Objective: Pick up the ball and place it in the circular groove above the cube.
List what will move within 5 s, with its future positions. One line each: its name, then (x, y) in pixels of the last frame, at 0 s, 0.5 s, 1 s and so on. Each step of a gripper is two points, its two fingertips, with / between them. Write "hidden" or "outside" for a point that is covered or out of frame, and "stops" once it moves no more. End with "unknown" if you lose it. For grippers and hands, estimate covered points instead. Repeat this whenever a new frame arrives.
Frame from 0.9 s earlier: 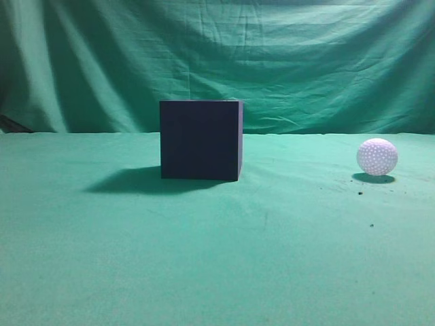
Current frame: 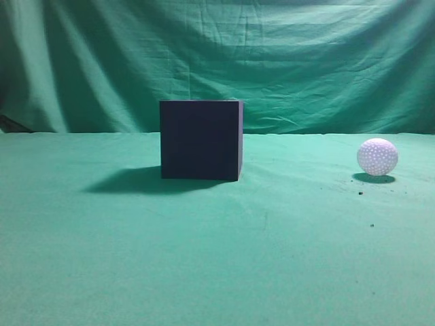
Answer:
white dimpled ball: (377, 157) (377, 157) (377, 157) (377, 157) (377, 157) (375, 156) (317, 108) (224, 51) (206, 87) (205, 97) (205, 101)
robot's right gripper: outside outside outside outside (363, 134)/(406, 130) (353, 160)/(376, 157) (333, 108)/(355, 109) (203, 49)/(225, 52) (189, 87)/(210, 88) (175, 57)/(211, 63) outside

